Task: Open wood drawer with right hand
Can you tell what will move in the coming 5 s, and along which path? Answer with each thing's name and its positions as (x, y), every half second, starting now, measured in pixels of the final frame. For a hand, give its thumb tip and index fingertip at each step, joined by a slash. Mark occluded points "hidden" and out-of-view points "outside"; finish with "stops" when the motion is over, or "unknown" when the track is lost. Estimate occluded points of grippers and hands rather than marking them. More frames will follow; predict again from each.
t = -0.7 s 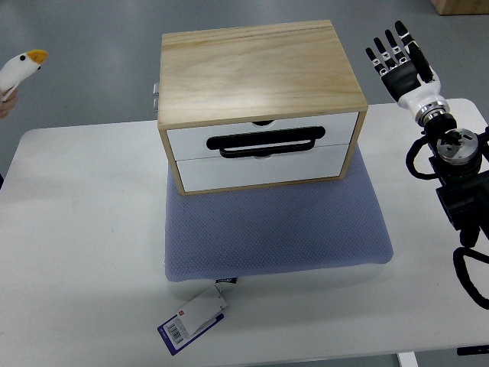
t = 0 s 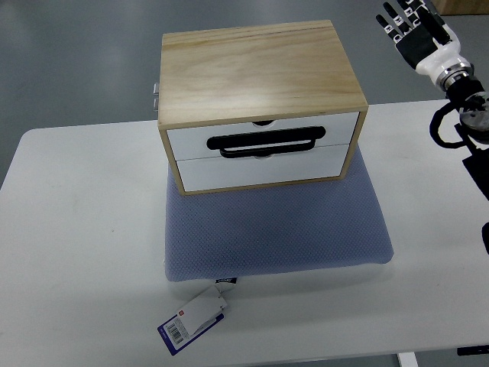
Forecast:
white-fronted wooden drawer with black handle: (264, 135) (264, 135) (264, 135) (264, 135) (264, 135) (264, 135) (264, 135) (264, 135) (264, 137) (265, 147) (265, 154)
right robot hand: (421, 9)/(407, 0) (333, 59)/(323, 35) (245, 109)/(239, 69) (196, 159)/(198, 112) (224, 180)/(228, 141) (253, 181)/(256, 140) (269, 185)/(271, 143) (282, 189)/(283, 148) (284, 196)/(284, 153) (293, 207)/(284, 169) (291, 218)/(280, 182)

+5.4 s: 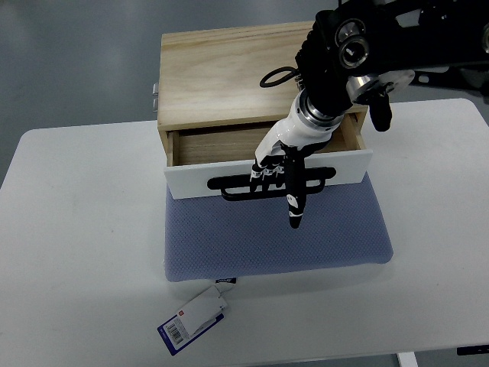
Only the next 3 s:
right robot hand: (294, 226)/(280, 189) (303, 235)/(285, 196) (291, 198)/(278, 159) (267, 130)/(263, 92) (301, 80)/(297, 49) (376, 42)/(364, 22) (436, 11)/(417, 0)

